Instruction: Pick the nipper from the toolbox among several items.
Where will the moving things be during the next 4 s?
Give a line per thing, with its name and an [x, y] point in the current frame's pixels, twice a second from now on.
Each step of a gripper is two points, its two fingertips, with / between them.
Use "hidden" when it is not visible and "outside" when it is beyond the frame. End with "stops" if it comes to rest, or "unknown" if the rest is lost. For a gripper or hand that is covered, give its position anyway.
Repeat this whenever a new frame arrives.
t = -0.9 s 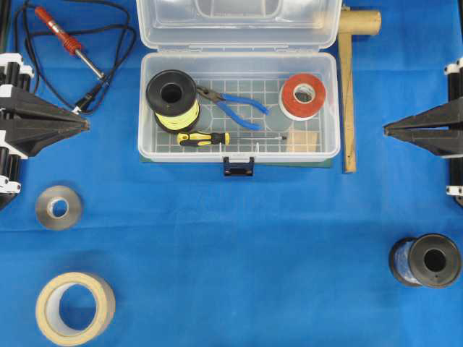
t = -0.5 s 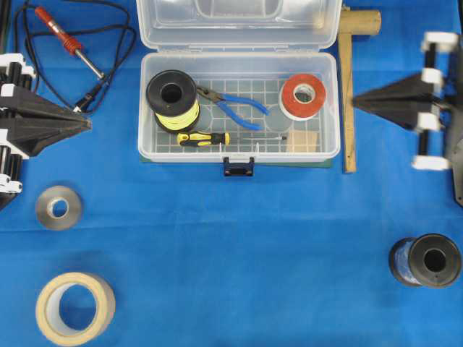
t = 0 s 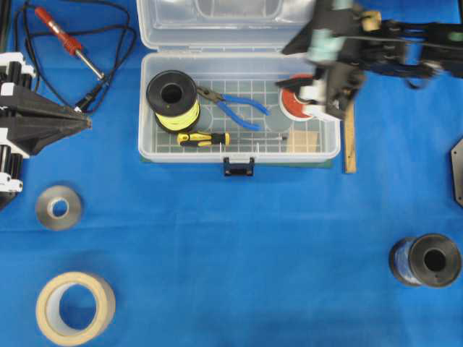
blue-handled nipper pliers: [231, 106] [231, 106] [230, 103] [226, 93] [243, 93] [240, 178] [238, 210] [237, 220] [237, 231]
robot's left gripper: [82, 122]/[82, 126] [82, 122]/[82, 126] [83, 122]/[82, 127] [83, 122]/[83, 127] [83, 121]/[83, 125] [84, 112]/[84, 116] stops
robot's right gripper: [277, 87]/[287, 49] [246, 100]/[254, 68] [239, 107]/[245, 85] [239, 96]/[242, 86] [258, 71]/[260, 59] [261, 175]/[261, 161] [251, 227]/[251, 216] [254, 242]/[256, 206] [300, 216]/[296, 162]

